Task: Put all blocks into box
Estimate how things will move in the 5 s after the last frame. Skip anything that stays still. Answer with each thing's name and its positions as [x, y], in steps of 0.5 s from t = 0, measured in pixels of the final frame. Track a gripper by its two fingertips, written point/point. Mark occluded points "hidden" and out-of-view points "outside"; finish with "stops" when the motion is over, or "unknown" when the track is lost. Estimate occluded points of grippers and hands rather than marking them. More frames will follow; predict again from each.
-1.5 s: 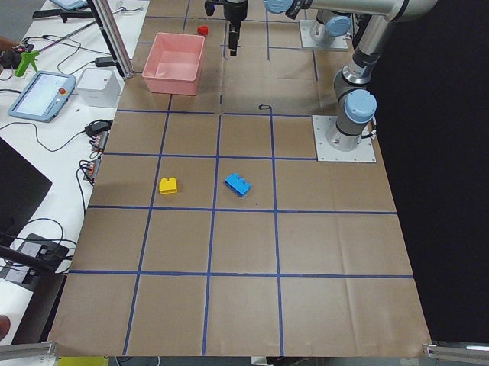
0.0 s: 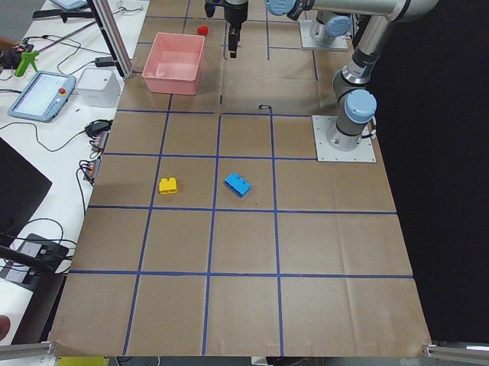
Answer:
robot's left gripper: [234, 58]/[237, 43] [228, 84]/[232, 67] [234, 129]/[240, 109] [233, 145]/[249, 128] [234, 147]/[254, 134] [237, 167]/[255, 154] [234, 179]/[250, 166] [230, 188]/[246, 175] [231, 189]/[246, 176] [230, 192]/[245, 179] [228, 191]/[243, 179]
robot's right gripper: [236, 3]/outside [237, 4]/outside [237, 5]/outside outside outside outside outside [247, 3]/outside [244, 9]/[244, 1] stops

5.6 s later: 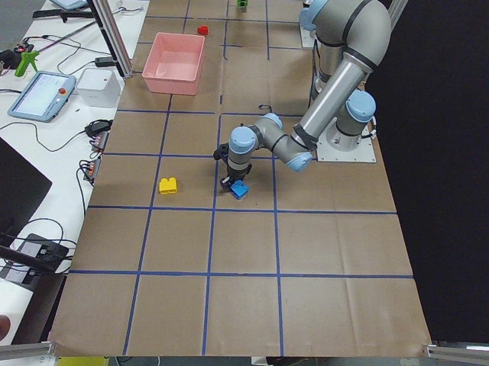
blue block: [236, 187] [235, 179] [231, 166] [224, 145] [211, 118] [194, 87] [178, 56] [182, 67] [184, 74] stops
green block: [242, 2] hidden hidden [193, 4] [187, 16] [177, 35] [167, 54] stops
robot's left gripper: [229, 189]/[240, 181] [228, 188]/[238, 180] [224, 167]/[231, 155] [217, 142]/[219, 128] [197, 113]/[197, 100] [178, 85]/[176, 74] [176, 62]/[173, 52] [180, 62]/[178, 54] [175, 58]/[173, 45] [163, 61]/[162, 45] [153, 93]/[154, 76]
robot's right gripper: [244, 7]/[243, 2] outside outside [192, 12]/[190, 7] [173, 25]/[170, 20] [171, 23]/[168, 14] [190, 4]/outside [205, 1]/outside [205, 16]/[206, 7] [199, 28]/[200, 20] [199, 33]/[200, 25]

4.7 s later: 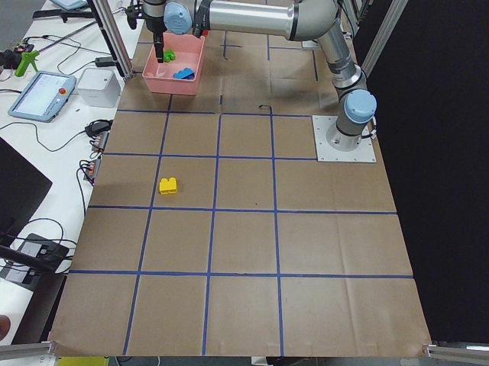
yellow block: [168, 186] [168, 186] [168, 186] [168, 186] [168, 187] [168, 187] [167, 187] [165, 187] [159, 150] [155, 112] [164, 82]
red block: [202, 30] [202, 31] [202, 31] [199, 31] [189, 31] [178, 31] [171, 37] [175, 65] hidden hidden hidden
robot's left gripper: [158, 73]/[158, 57] [151, 117]/[152, 98] [160, 164]/[161, 143] [166, 188]/[168, 168] [169, 195]/[170, 175] [171, 196]/[171, 178] [170, 194]/[170, 182] [167, 192]/[168, 179] [160, 166]/[161, 153] [158, 114]/[157, 103] [174, 65]/[169, 56]
robot's right gripper: [199, 31]/[199, 22] [202, 35]/[203, 27] [205, 37]/[206, 30] [204, 33]/[204, 30] [200, 13]/[200, 10] [186, 21]/[186, 18] [171, 34]/[170, 31] [175, 31]/[174, 23] [200, 5]/outside outside outside

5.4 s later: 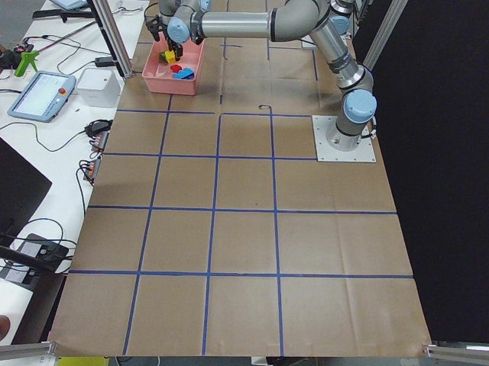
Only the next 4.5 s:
yellow block: [171, 56] [166, 66] stops
robot's left gripper: [178, 62]/[173, 53] [175, 64]/[167, 51] [171, 59]/[165, 44] [185, 61]/[187, 46] [216, 58]/[222, 43] [221, 58]/[226, 43] stops

